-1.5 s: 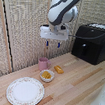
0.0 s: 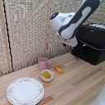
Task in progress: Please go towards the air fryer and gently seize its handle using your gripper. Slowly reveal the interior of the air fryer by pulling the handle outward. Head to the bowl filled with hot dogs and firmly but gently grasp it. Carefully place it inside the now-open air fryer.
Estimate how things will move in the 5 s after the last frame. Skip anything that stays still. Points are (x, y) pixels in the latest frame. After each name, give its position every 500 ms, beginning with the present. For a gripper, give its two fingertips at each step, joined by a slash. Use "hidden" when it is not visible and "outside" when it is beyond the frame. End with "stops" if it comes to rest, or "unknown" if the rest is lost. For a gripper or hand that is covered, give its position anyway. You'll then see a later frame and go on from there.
black air fryer basket with handle: (90, 50) (90, 50) (90, 50) (90, 50) (90, 50) (90, 50) (90, 50) (90, 50) (89, 50) (88, 50) (87, 51)
gripper: (72, 48)/(66, 46) (81, 47)/(74, 44) (86, 46)/(79, 44) (88, 47)/(81, 44) (88, 48)/(81, 45) (87, 50)/(80, 48) (87, 48)/(82, 47) (86, 48)/(83, 47) (85, 49)/(82, 48) (84, 49)/(81, 48) (82, 49)/(79, 49)

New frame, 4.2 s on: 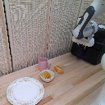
black air fryer basket with handle: (89, 50) (88, 50) (87, 51) (85, 52) (83, 53) (82, 55) (81, 55) stops
gripper: (85, 49)/(81, 48) (83, 49)/(80, 49) (82, 49)/(78, 49) (80, 51)/(77, 50) (78, 53)/(74, 51) (75, 55)/(72, 54) (73, 56)/(69, 55) (74, 56)/(68, 54) (74, 46)/(67, 44) (72, 43)/(64, 41) (71, 47)/(62, 45)

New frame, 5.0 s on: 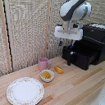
small white bowl of hot dogs: (47, 76) (47, 76) (47, 76) (47, 76) (47, 76) (47, 76) (47, 76) (47, 76) (47, 76) (49, 76) (50, 76)
gripper: (71, 47)/(62, 45) (68, 51)/(58, 50) (63, 56)/(53, 55) (59, 63)/(49, 64) (60, 68)/(50, 70) (60, 71)/(51, 74) (61, 71)/(52, 74) (64, 72)/(54, 74) (63, 74)/(53, 75) (62, 76)/(53, 77) (60, 75)/(54, 76)

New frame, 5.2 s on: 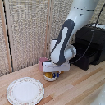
small white bowl of hot dogs: (50, 75) (48, 74) (45, 67) (45, 55) (50, 46) (57, 41) (65, 36) (71, 34) (76, 34) (78, 36) (77, 43)
gripper: (59, 76)/(55, 76) (56, 74)/(55, 74) (53, 67)/(52, 67) (51, 56)/(51, 56) (57, 44)/(56, 44) (64, 38)/(64, 38) (71, 38)/(71, 38) (77, 38)/(77, 38) (81, 37)/(81, 37) (84, 38)/(83, 38) (82, 45)/(82, 45)

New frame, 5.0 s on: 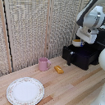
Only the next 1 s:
small white bowl of hot dogs: (77, 43) (76, 47) (74, 51)
gripper: (82, 45)/(82, 45) (81, 49)/(81, 49) (79, 53)/(79, 53)

